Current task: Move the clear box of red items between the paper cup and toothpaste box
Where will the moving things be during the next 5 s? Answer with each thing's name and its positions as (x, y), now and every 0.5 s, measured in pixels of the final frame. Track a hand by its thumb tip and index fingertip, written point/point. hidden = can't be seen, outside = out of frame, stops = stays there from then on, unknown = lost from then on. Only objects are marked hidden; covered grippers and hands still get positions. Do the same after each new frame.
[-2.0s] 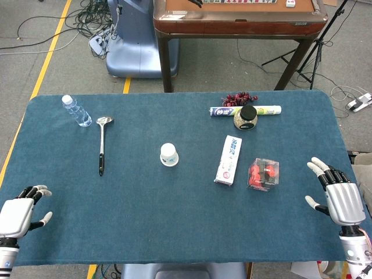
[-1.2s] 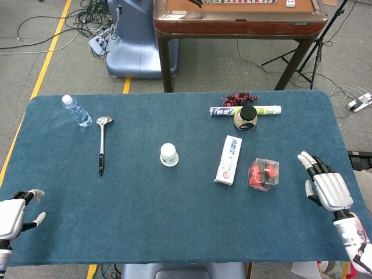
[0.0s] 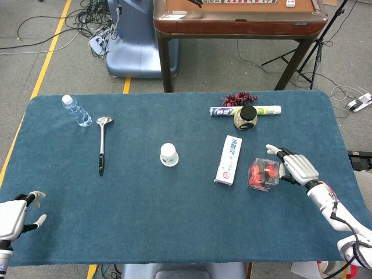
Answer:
clear box of red items: (263, 174) (263, 174) (261, 181) (256, 187) (246, 192) (238, 198) (231, 204) (224, 209) stops
right robot hand: (282, 164)/(267, 146) (278, 169)/(262, 152) (276, 174)/(259, 158) (269, 177)/(251, 162) (259, 182)/(240, 167) (250, 186)/(230, 173) (242, 192)/(224, 179) (236, 199)/(215, 184) (236, 205)/(218, 181) (243, 213)/(224, 177) (246, 220)/(224, 186)

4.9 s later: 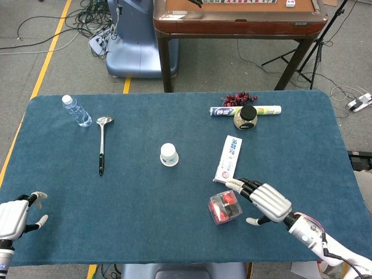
clear box of red items: (225, 208) (224, 208) (219, 202) (211, 196) (205, 188) (199, 181) (198, 176) (196, 171) (196, 169) stops
right robot hand: (247, 220)/(226, 184) (239, 223)/(215, 195) (230, 213)/(205, 188) (218, 207)/(193, 182) (208, 201)/(183, 176) (200, 194)/(175, 169) (201, 187)/(178, 160) (205, 178)/(185, 150) (209, 180)/(188, 152) (206, 189)/(183, 162) (196, 192)/(169, 167)

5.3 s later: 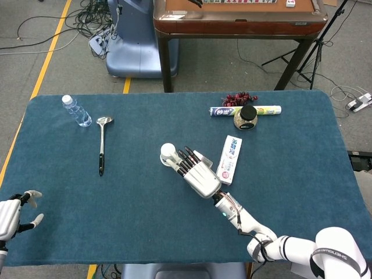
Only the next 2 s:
right robot hand: (195, 186)/(167, 160) (201, 173)/(179, 146) (206, 174)/(186, 146) (232, 185)/(213, 154) (284, 202)/(273, 163)

